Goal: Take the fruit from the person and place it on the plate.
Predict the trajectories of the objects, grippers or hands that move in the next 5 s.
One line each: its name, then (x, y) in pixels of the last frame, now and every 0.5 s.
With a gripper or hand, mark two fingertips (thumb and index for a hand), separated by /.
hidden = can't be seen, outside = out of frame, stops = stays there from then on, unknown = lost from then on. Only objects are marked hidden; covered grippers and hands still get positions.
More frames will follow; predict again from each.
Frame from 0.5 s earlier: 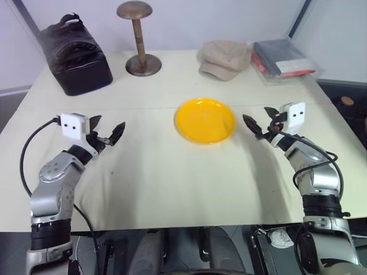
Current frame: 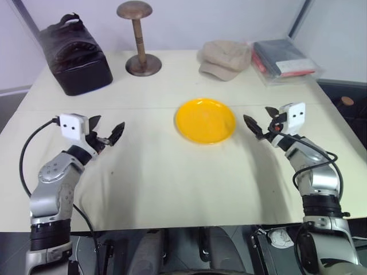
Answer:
yellow star fruit: hidden hidden hidden (251, 60) (251, 73) (251, 74) (253, 73) (251, 74) (239, 78) (200, 106) (193, 104)
left gripper: (101, 116)/(124, 122) (101, 116)/(125, 122) (101, 116)/(125, 122) (102, 115)/(125, 122) (114, 106)/(135, 116) (146, 88)/(157, 111) (144, 91)/(158, 111) (141, 96)/(155, 117) (139, 101)/(153, 121) (134, 123)/(148, 141) (118, 116)/(137, 131)
right gripper: (243, 115)/(265, 107) (243, 115)/(265, 107) (244, 115)/(265, 108) (244, 116)/(265, 108) (244, 115)/(266, 108) (247, 111)/(270, 103) (241, 91)/(264, 84) (234, 85)/(256, 79) (228, 90)/(244, 83) (195, 116)/(207, 108) (222, 107)/(241, 98)
person's hand: outside outside outside (270, 48)/(247, 42) (268, 60)/(247, 57) (268, 61)/(246, 60) (270, 59)/(248, 60) (270, 58)/(252, 58) (273, 54)/(267, 47) outside outside

